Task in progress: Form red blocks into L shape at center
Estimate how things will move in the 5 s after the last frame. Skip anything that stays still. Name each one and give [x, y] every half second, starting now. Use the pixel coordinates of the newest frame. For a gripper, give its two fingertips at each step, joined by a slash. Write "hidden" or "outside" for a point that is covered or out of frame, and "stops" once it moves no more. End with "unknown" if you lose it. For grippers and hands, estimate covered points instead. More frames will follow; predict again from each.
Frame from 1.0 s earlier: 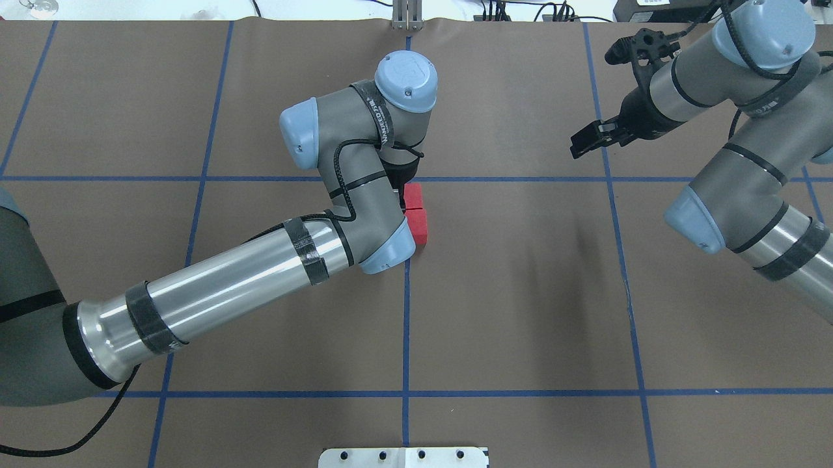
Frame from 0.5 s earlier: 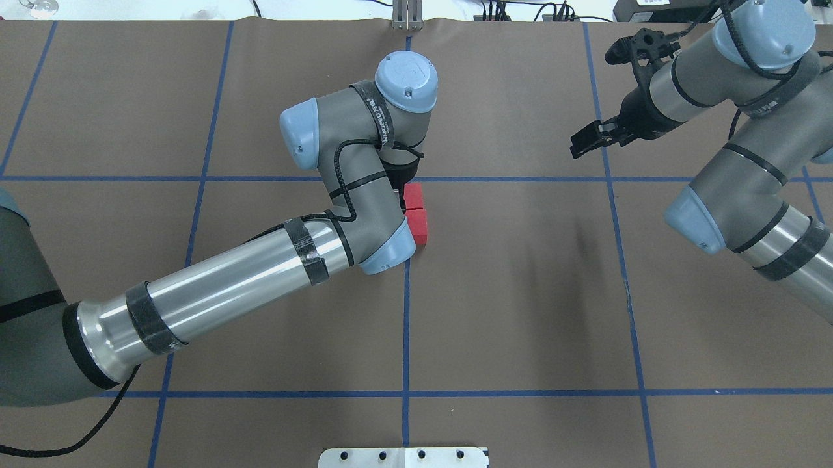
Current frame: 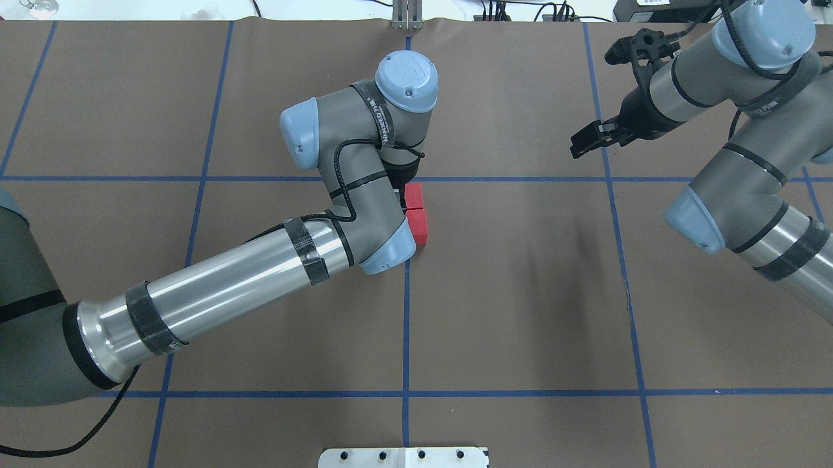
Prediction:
robot's left gripper: [390, 216]/[388, 188] [387, 222]/[383, 182] [368, 210]/[362, 168] [288, 191]/[301, 148] [210, 149]/[248, 118] [101, 132]/[154, 117] outside/[1, 117] outside outside outside outside
robot's right gripper: [574, 153]/[617, 141] [573, 152]/[616, 141] [573, 149]/[616, 138] [601, 132]/[646, 124] [705, 116]/[749, 109] [809, 107]/outside outside outside outside outside outside

